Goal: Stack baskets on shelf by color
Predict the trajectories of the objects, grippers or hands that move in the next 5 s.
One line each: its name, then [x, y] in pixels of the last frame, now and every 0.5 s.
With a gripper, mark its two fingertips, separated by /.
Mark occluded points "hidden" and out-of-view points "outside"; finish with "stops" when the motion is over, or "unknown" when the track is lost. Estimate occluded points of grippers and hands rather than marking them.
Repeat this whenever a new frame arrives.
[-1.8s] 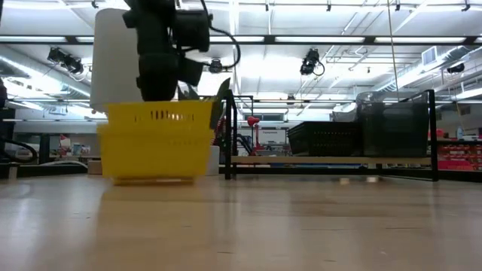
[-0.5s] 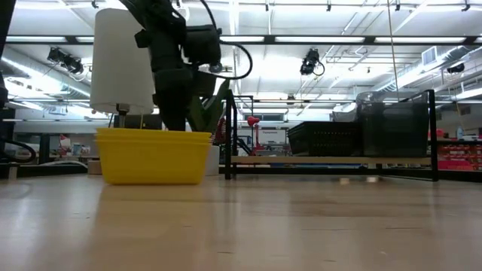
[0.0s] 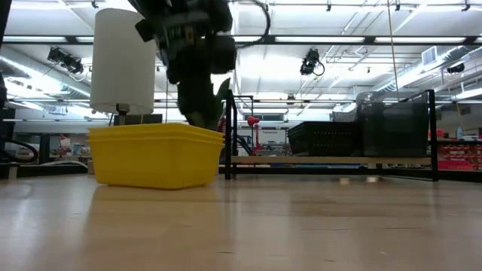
yellow plastic basket: [156, 150] [156, 150] [156, 150] [156, 150] [159, 149] [164, 147] [202, 89] [240, 35] [262, 34] [265, 54] [265, 78]
stack of yellow baskets: [156, 158] [156, 158] [156, 158] [156, 158] [159, 157] [164, 156] [202, 98] [240, 44] [263, 42] [267, 61] [266, 84]
robot's left gripper: [213, 120]/[214, 112] [225, 90]/[232, 79] [196, 91]/[203, 86] [192, 123]/[214, 113] [180, 148]/[205, 142] [183, 170]/[186, 169] [204, 84]/[205, 83] [236, 2]/[237, 0] [258, 18]/[258, 17] [279, 43]/[279, 42] [275, 110]/[275, 110]

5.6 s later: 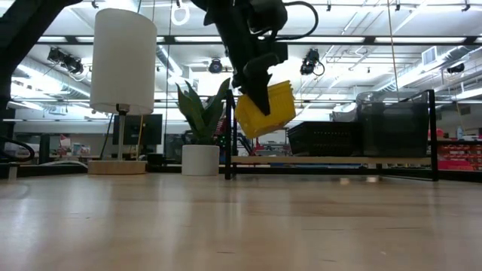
yellow plastic basket: [264, 106] [266, 117] [267, 125] [268, 129] [269, 133] stops
stack of yellow baskets: [265, 111] [267, 121] [268, 129] [268, 133] [270, 138] stops
robot's left gripper: [268, 114]/[269, 114] [269, 127]/[269, 127] [266, 135]/[266, 135] [267, 135]/[267, 135] [265, 134]/[267, 135] [269, 118]/[275, 119] [273, 110]/[277, 110] [286, 59]/[289, 56] [290, 43]/[290, 42] [284, 45]/[284, 45] [271, 6]/[271, 6]
robot's right gripper: outside outside outside outside outside outside outside outside outside outside/[365, 5] [391, 1]/[381, 18]

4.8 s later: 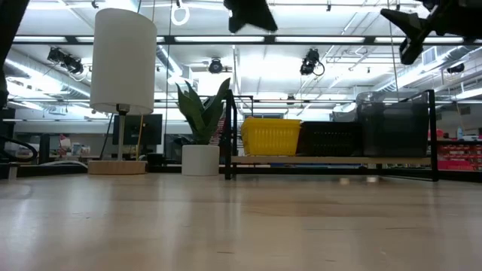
robot's left gripper: [276, 31]/[277, 30] outside outside outside outside outside outside outside outside outside outside
robot's right gripper: outside/[379, 9] [385, 21]/[376, 38] [380, 28]/[373, 44] stops

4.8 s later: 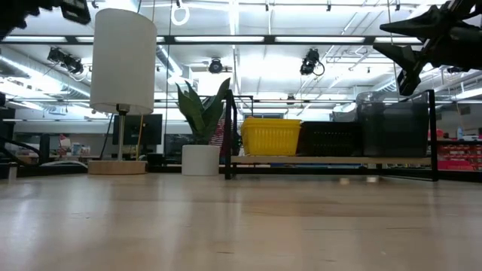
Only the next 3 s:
robot's left gripper: outside [67, 25]/[61, 23] [77, 27]/[71, 25] stops

